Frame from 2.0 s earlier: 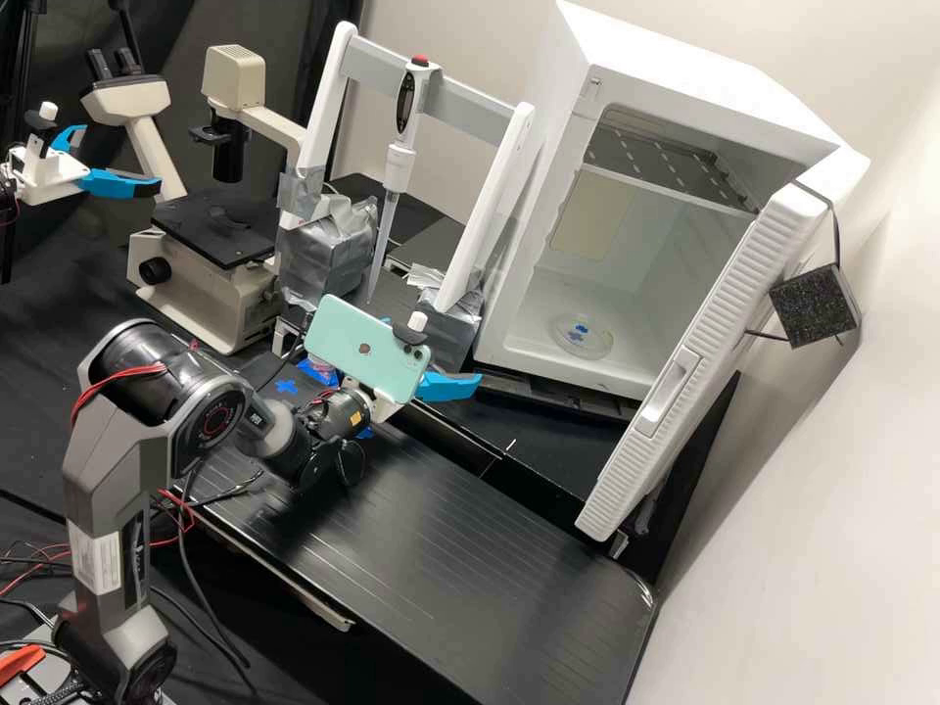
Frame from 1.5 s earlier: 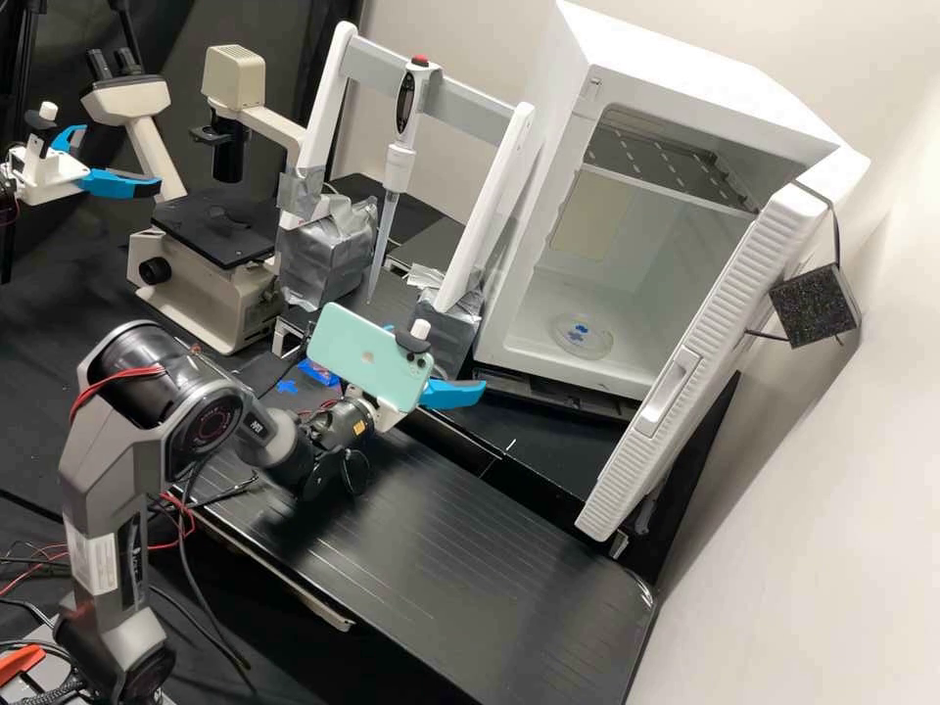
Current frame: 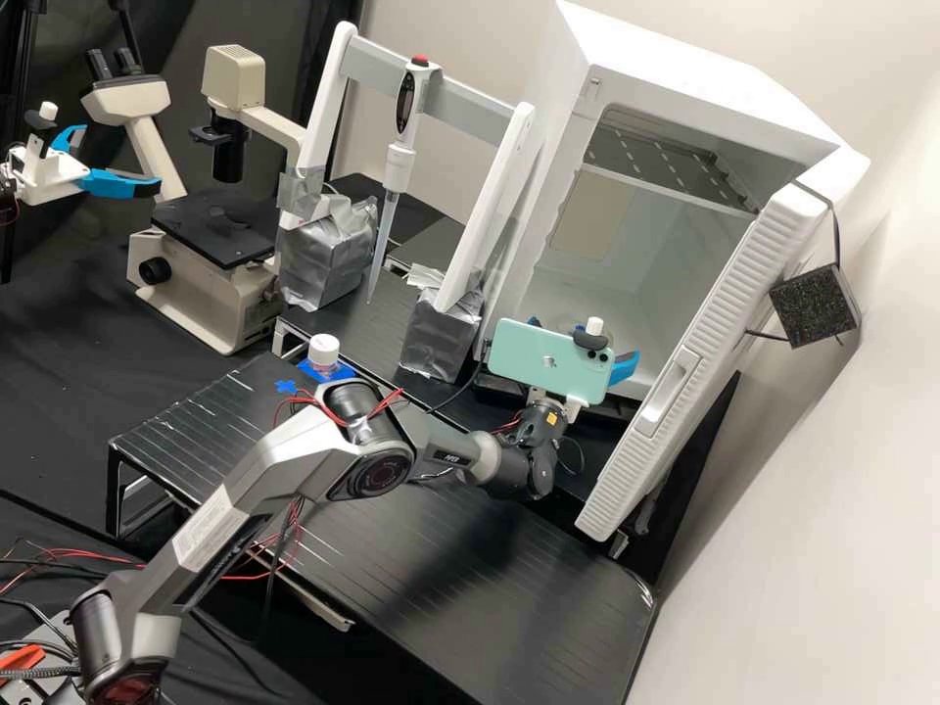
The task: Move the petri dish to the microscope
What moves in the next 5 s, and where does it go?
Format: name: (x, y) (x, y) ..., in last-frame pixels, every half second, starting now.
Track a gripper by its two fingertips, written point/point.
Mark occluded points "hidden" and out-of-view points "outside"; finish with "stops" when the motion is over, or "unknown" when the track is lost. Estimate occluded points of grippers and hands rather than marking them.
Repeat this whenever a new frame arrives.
robot's right gripper: (638, 356)/(540, 322) (650, 350)/(554, 319) (653, 348)/(556, 316) (634, 336)/(564, 315) (629, 334)/(559, 314) (627, 333)/(557, 314) (623, 330)/(553, 313) (635, 332)/(537, 309) (632, 335)/(535, 311) (626, 326)/(526, 302) (632, 318)/(530, 295)

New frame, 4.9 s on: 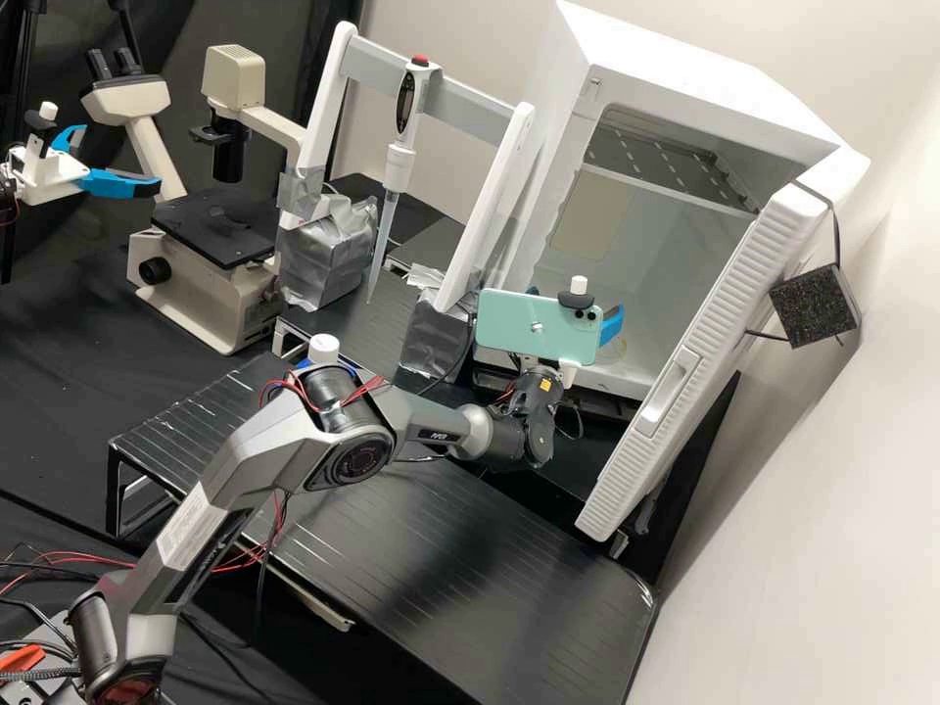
robot's right gripper: (630, 313)/(528, 291) (656, 353)/(557, 318) (671, 352)/(574, 308) (653, 328)/(556, 289) (651, 344)/(557, 303) (640, 346)/(549, 308) (631, 341)/(566, 312) (631, 340)/(566, 311) (631, 340)/(566, 311) (633, 343)/(568, 313) (647, 354)/(577, 322)

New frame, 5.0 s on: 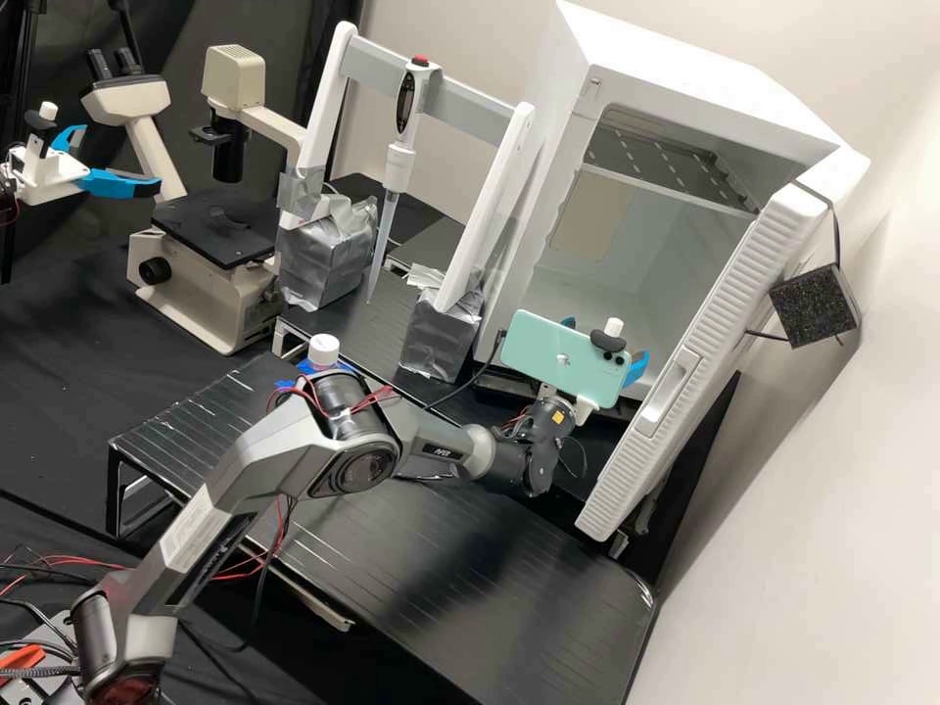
clear round petri dish: (602, 350) (553, 369) (457, 335) (318, 251) (222, 210) (164, 185) hidden hidden hidden hidden hidden
robot's right gripper: (647, 354)/(577, 322) (615, 397)/(540, 361) (519, 345)/(436, 318) (340, 221)/(243, 223) (223, 165)/(124, 182) (240, 163)/(148, 173) (260, 171)/(174, 174) (239, 196)/(157, 197) (248, 211)/(172, 207) (251, 204)/(177, 197) (254, 208)/(182, 201)

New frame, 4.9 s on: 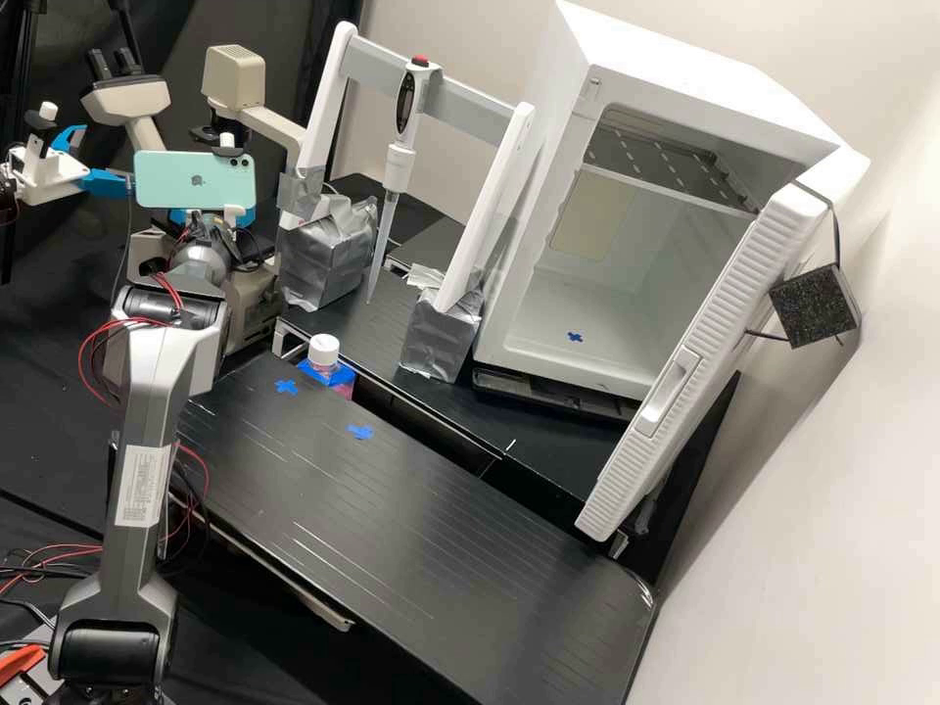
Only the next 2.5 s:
robot's right gripper: (253, 204)/(180, 198) (267, 213)/(169, 205) (266, 219)/(165, 210) (270, 208)/(156, 191) (313, 230)/(188, 199) (355, 284)/(235, 240)

